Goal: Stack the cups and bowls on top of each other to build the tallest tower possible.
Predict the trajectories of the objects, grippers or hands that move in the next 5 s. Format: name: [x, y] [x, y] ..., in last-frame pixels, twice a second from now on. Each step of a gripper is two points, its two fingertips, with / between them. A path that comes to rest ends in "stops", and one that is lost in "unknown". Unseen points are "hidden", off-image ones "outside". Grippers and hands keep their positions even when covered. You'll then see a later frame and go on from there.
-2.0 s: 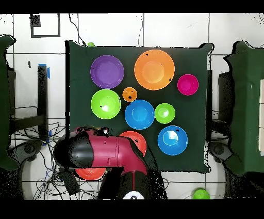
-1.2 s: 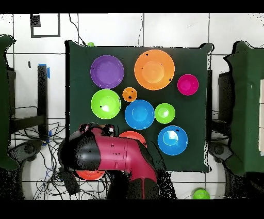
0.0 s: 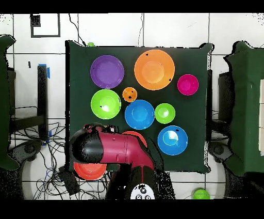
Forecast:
gripper: [101, 125]/[110, 126] [103, 126]/[112, 127] [106, 125]/[115, 126] [109, 128]/[117, 128] [113, 130]/[121, 130] [116, 128]/[124, 129] stops

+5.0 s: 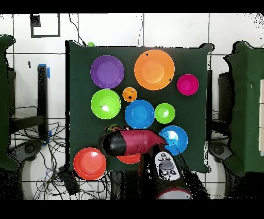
gripper: [116, 128]/[124, 127] [123, 123]/[131, 123] [138, 121]/[147, 121] [150, 122]/[159, 122] [150, 118]/[158, 118] [144, 117]/[152, 116] [143, 119]/[150, 117] [147, 120]/[154, 118] [148, 122]/[156, 120] [150, 126]/[158, 125] [154, 132]/[161, 131]

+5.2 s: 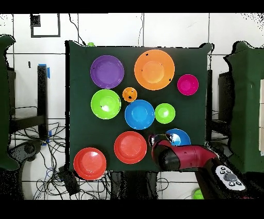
gripper: [155, 133]/[162, 132] [155, 132]/[163, 131] [155, 128]/[162, 127] [154, 123]/[162, 122] [156, 122]/[164, 121] [158, 117]/[166, 116] [153, 116]/[160, 115] [149, 114]/[156, 113] [145, 117]/[153, 115] [146, 119]/[153, 117] [150, 121]/[157, 118]

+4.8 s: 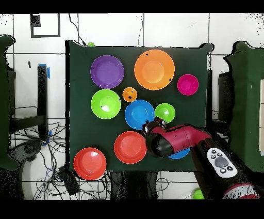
gripper: [149, 120]/[156, 118] [153, 121]/[161, 119] [157, 119]/[164, 116] [160, 116]/[167, 114] [157, 115]/[165, 113] [156, 114]/[163, 112] [155, 113]/[163, 112] [152, 114]/[159, 112] [148, 115]/[155, 114] [145, 117]/[152, 115] [145, 118]/[153, 115]

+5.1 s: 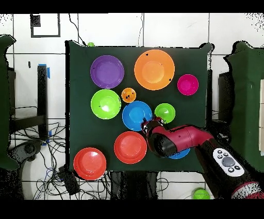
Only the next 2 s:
blue bowl: [137, 116] [137, 116] [138, 116] [140, 117] [142, 119]
gripper: [146, 118]/[153, 116] [148, 120]/[155, 117] [150, 120]/[157, 117] [153, 123]/[160, 120] [152, 125]/[159, 123]

